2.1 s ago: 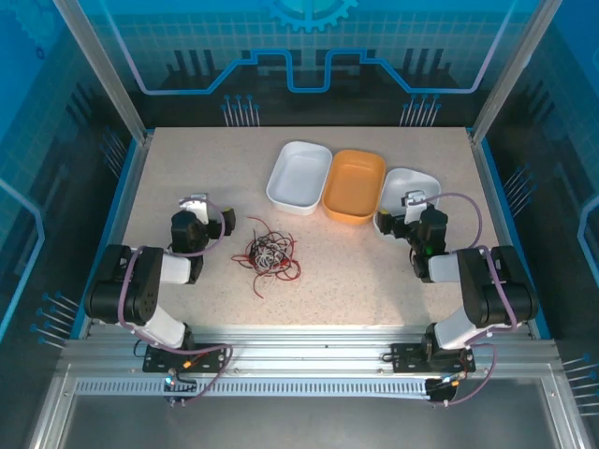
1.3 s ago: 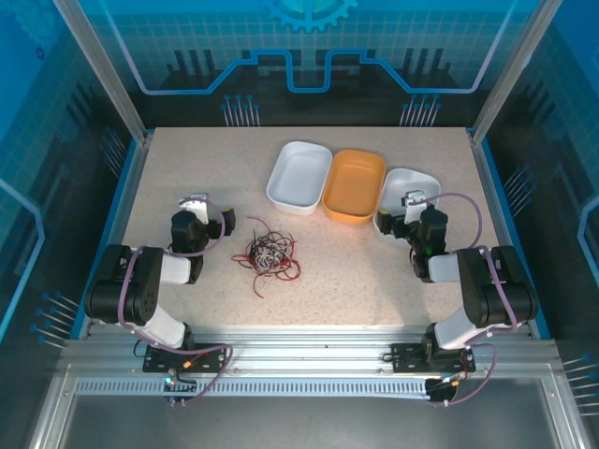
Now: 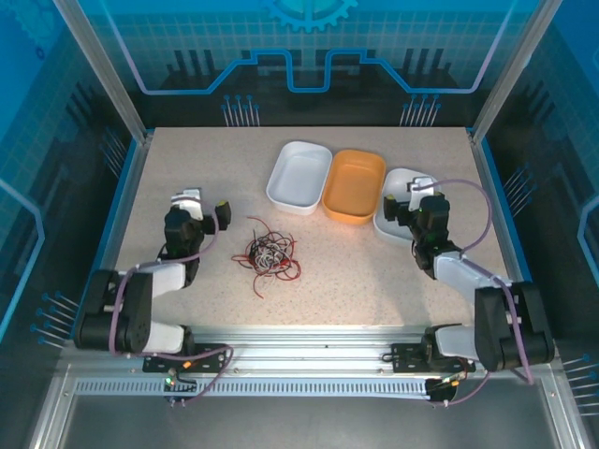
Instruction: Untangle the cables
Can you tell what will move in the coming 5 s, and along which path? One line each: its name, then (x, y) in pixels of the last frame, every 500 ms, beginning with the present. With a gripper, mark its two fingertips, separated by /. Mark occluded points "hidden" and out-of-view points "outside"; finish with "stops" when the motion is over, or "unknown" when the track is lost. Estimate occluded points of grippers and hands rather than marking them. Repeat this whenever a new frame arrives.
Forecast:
red cable: (270, 245) (270, 245) (270, 245) (269, 245) (268, 246) (269, 245) (288, 244) stops
red cable: (268, 273) (268, 273) (268, 273) (268, 275) (269, 279) (269, 270) (285, 259) stops
looped red cable: (273, 261) (273, 261) (273, 261) (273, 261) (271, 262) (275, 261) (296, 257) (297, 257) (297, 258) stops
black cable: (269, 252) (269, 252) (269, 252) (268, 252) (266, 253) (267, 253) (285, 244) (285, 244) (285, 245) (286, 246) (288, 250)
white cable: (270, 254) (270, 254) (270, 254) (269, 255) (267, 256) (269, 255) (288, 251) (289, 251) (289, 253) stops
robot's left gripper: (191, 203)/(222, 203) (186, 216)/(214, 205) (228, 258)/(251, 243) (227, 276)/(249, 258) (236, 275)/(254, 260) (239, 272)/(252, 261) (268, 247)/(274, 243) stops
robot's right gripper: (393, 197)/(426, 195) (343, 218)/(376, 206) (295, 266)/(310, 253) (281, 275)/(290, 265) (277, 274)/(286, 263) (284, 261)/(290, 254) (292, 249)/(296, 246) (295, 256)/(301, 251) (290, 258)/(300, 245) (295, 253)/(297, 251) (294, 242)/(294, 242)

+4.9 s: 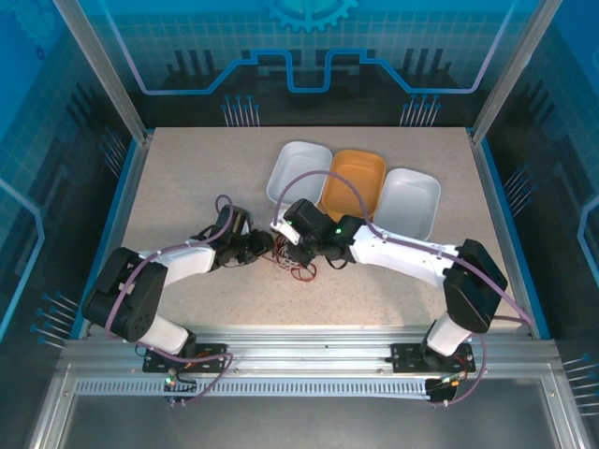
red cable: (291, 246) (291, 239) (295, 228) (298, 221) (302, 218) (305, 217) (303, 205) (301, 188) (317, 159) (367, 129) (399, 120)
red cable: (282, 258) (276, 264) (280, 263) (287, 264) (299, 268) (316, 271) (317, 272) (316, 275) (318, 279) stops
looped red cable: (298, 264) (303, 255) (307, 248) (313, 245) (323, 248) (332, 251) (338, 247) stops
black cable: (287, 249) (289, 253) (293, 243) (300, 239) (310, 244) (317, 246) (319, 242) (317, 246) stops
white cable: (290, 256) (290, 261) (295, 247) (302, 240) (312, 244) (320, 246) stops
robot's left gripper: (268, 249)/(273, 246) (268, 250)/(273, 246) (260, 237)/(273, 230) (256, 232)/(281, 233) (261, 238)/(287, 238) (267, 240)/(293, 240) (260, 237)/(287, 238) stops
robot's right gripper: (295, 245)/(295, 245) (297, 229)/(297, 229) (302, 215)/(302, 215) (301, 207)/(301, 207) (301, 204)/(301, 204) (305, 200)/(305, 200) (304, 183)/(304, 183) (299, 155)/(299, 155) (334, 115)/(334, 115) (383, 75)/(383, 75) (421, 81)/(421, 81)

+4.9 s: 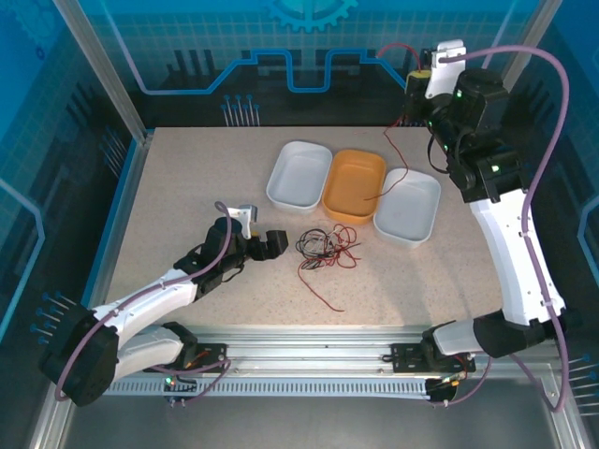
red cable: (395, 118) (414, 130) (440, 137) (427, 159) (415, 179) (409, 191) (402, 203) (404, 206) (412, 203) (408, 204) (403, 207)
robot's right gripper: (415, 76)/(415, 76) (445, 85)/(445, 85) (458, 93)/(458, 93) (436, 117)/(436, 117) (441, 166)/(441, 166) (425, 202)/(425, 202) (425, 211)/(425, 211) (427, 179)/(427, 179) (453, 177)/(453, 177) (434, 185)/(434, 185) (414, 201)/(421, 202)

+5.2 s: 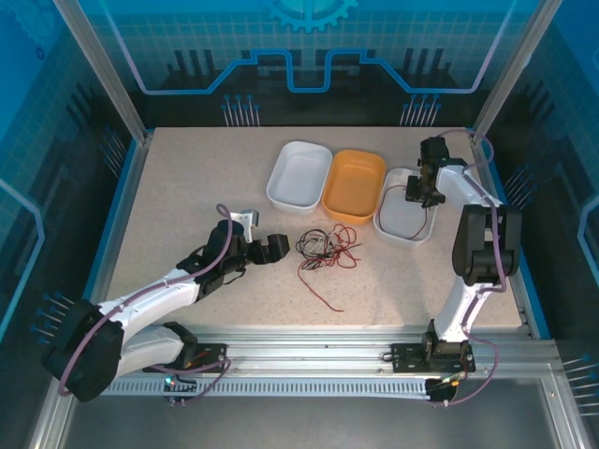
red cable: (318, 280) (318, 280) (318, 280) (318, 280) (318, 280) (318, 284) (314, 273) (304, 253) (305, 232) (318, 212) (365, 195)
looped red cable: (340, 247) (340, 247) (340, 247) (340, 247) (340, 247) (339, 248) (333, 253) (321, 260) stops
black cable: (318, 248) (318, 248) (318, 248) (318, 248) (318, 248) (318, 249) (314, 250) (304, 253) stops
white cable: (320, 245) (320, 245) (320, 245) (320, 245) (320, 245) (320, 246) (316, 248) (308, 252) stops
robot's left gripper: (261, 243)/(287, 241) (264, 247)/(290, 245) (285, 246)/(305, 243) (281, 248)/(305, 241) (269, 246)/(294, 237) (266, 250)/(291, 240) (260, 247)/(285, 236) (247, 244)/(272, 233) (249, 243)/(273, 237) (255, 244)/(279, 238) (257, 243)/(280, 237)
robot's right gripper: (412, 198)/(424, 200) (388, 204)/(403, 206) (352, 250)/(367, 248) (314, 284)/(328, 275) (301, 292)/(312, 283) (305, 287)/(305, 287) (286, 270)/(286, 270) (277, 246)/(277, 246) (284, 214)/(284, 214) (295, 199)/(295, 199) (353, 177)/(353, 177)

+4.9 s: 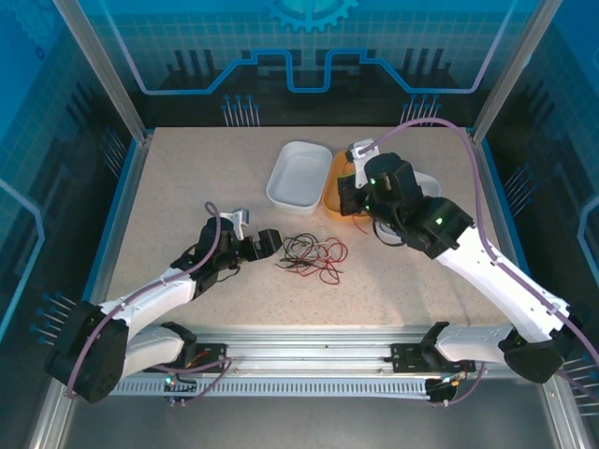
red cable: (357, 196) (398, 189) (404, 194) (401, 203) stops
black cable: (302, 254) (302, 254) (302, 254) (302, 254) (302, 254) (302, 254) (302, 254) (302, 254) (302, 254) (302, 257) (290, 255)
robot's left gripper: (257, 243)/(280, 237) (257, 243)/(280, 237) (258, 244)/(281, 237) (258, 244)/(281, 237) (257, 240)/(281, 233) (259, 235)/(283, 227) (259, 238)/(283, 230) (265, 238)/(288, 231) (282, 254)/(301, 248) (288, 260)/(295, 258) (272, 255)/(274, 253)
robot's right gripper: (342, 180)/(342, 180) (394, 165)/(394, 165) (404, 173)/(404, 173) (395, 194)/(395, 194) (393, 209)/(393, 209) (384, 208)/(393, 208) (384, 203)/(397, 202) (371, 202)/(383, 201) (332, 239)/(342, 236) (343, 247)/(353, 246) (340, 257)/(349, 256)

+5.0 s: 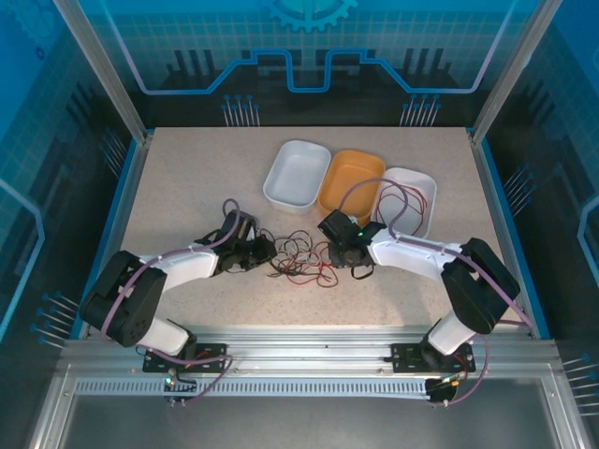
robot's left gripper: (272, 255)/(275, 254) (266, 252)/(276, 247) (264, 254)/(279, 247) (262, 250)/(279, 243) (265, 246)/(282, 241) (271, 246)/(287, 241) stops
robot's right gripper: (340, 257)/(349, 256) (336, 258)/(344, 258) (334, 257)/(339, 257) (337, 256)/(337, 256) (320, 235)/(320, 235) (321, 228)/(324, 227) (331, 246)/(338, 245) (327, 243)/(333, 242) (326, 244)/(332, 242) (326, 245)/(330, 245) (322, 237)/(322, 237)

